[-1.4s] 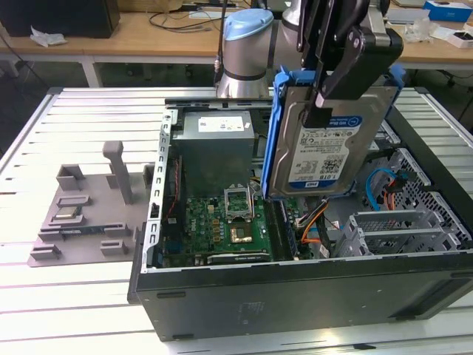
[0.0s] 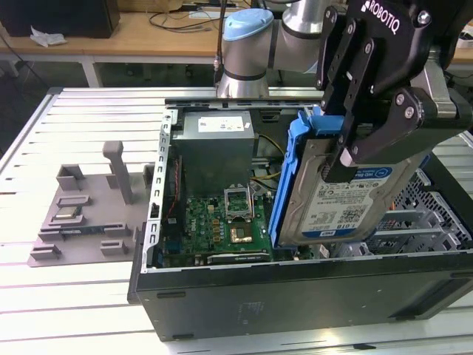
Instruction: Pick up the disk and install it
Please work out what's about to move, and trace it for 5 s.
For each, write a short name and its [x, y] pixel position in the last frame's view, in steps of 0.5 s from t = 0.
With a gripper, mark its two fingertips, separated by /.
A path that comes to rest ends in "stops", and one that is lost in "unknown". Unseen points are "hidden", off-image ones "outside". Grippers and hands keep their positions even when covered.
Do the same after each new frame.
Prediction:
hard disk in blue caddy: [350, 181] [358, 179] [367, 177] [376, 175] [385, 173] [394, 171] [404, 170] [412, 169] [420, 169] [427, 170] [431, 170]
gripper: [343, 155]/[355, 176] [345, 154]/[357, 175] [358, 151]/[370, 172] [368, 147]/[380, 167] [382, 141]/[395, 160] [393, 139]/[406, 157] [404, 138]/[417, 155] [415, 137]/[429, 154] [422, 138]/[436, 155] [427, 138]/[441, 155] [430, 137]/[444, 154]

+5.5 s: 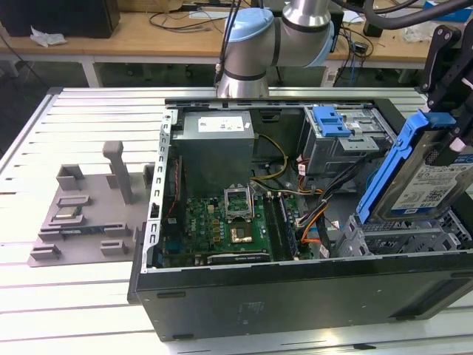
hard disk in blue caddy: [431, 170] [431, 170] [430, 171] [428, 174] [426, 177] [425, 179] [424, 181] [421, 186] [418, 192] [415, 195] [412, 199]
gripper: [430, 137]/[445, 154] [430, 137]/[445, 154] [430, 138]/[445, 155] [429, 138]/[443, 154] [427, 143]/[441, 159] [425, 145]/[439, 162] [425, 147]/[438, 163] [424, 150]/[437, 167] [420, 157]/[432, 174] [417, 162]/[429, 179] [414, 166]/[426, 183]

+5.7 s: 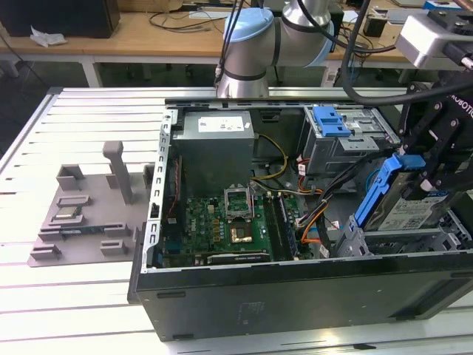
hard disk in blue caddy: [408, 205] [394, 226] [381, 247] stops
gripper: [412, 171]/[423, 187] [412, 171]/[423, 187] [410, 168]/[425, 189] [414, 175]/[420, 184] [417, 179]/[417, 179] [417, 179]/[417, 179] [418, 179]/[418, 179] [421, 178]/[422, 178] [426, 174]/[427, 174] [427, 167]/[427, 168] [425, 159]/[425, 159]

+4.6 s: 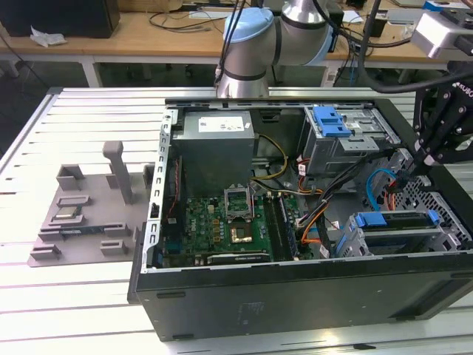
gripper: [426, 165]/[426, 165] [424, 158]/[424, 159] [421, 158]/[421, 158] [414, 156]/[414, 157] [413, 155]/[413, 156] [410, 151]/[416, 160] [409, 150]/[418, 162] [413, 144]/[422, 156] [414, 145]/[424, 156] [415, 149]/[425, 161] [414, 154]/[424, 166]

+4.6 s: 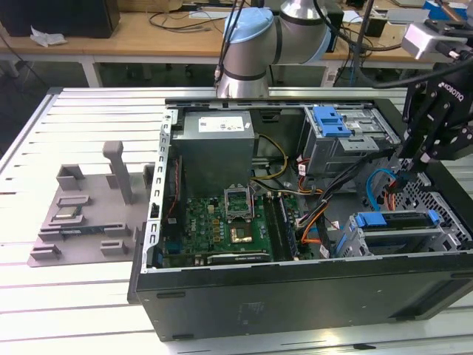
multicolored power cable with black connector: [393, 192] [393, 192] [393, 192] [393, 192] [393, 191] [392, 190] [394, 192] [398, 195] [402, 199] stops
gripper: [415, 150]/[425, 162] [414, 155]/[423, 167] [414, 158]/[423, 170] [414, 161]/[423, 173] [414, 162]/[423, 173] [417, 166]/[419, 169] [418, 169]/[421, 173] [423, 179]/[425, 182] [427, 191]/[429, 194] [427, 194]/[429, 198] [425, 196]/[428, 200]

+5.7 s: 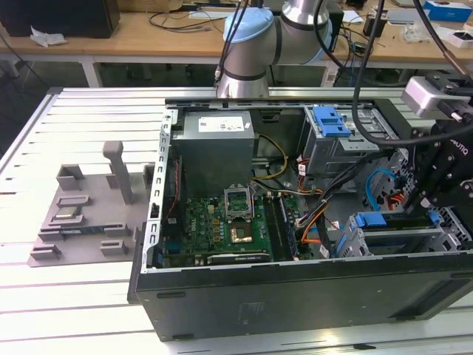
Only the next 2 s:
gripper: [424, 198]/[427, 202] [423, 200]/[426, 203] [423, 200]/[426, 204] [423, 196]/[428, 204] [429, 187]/[435, 193]

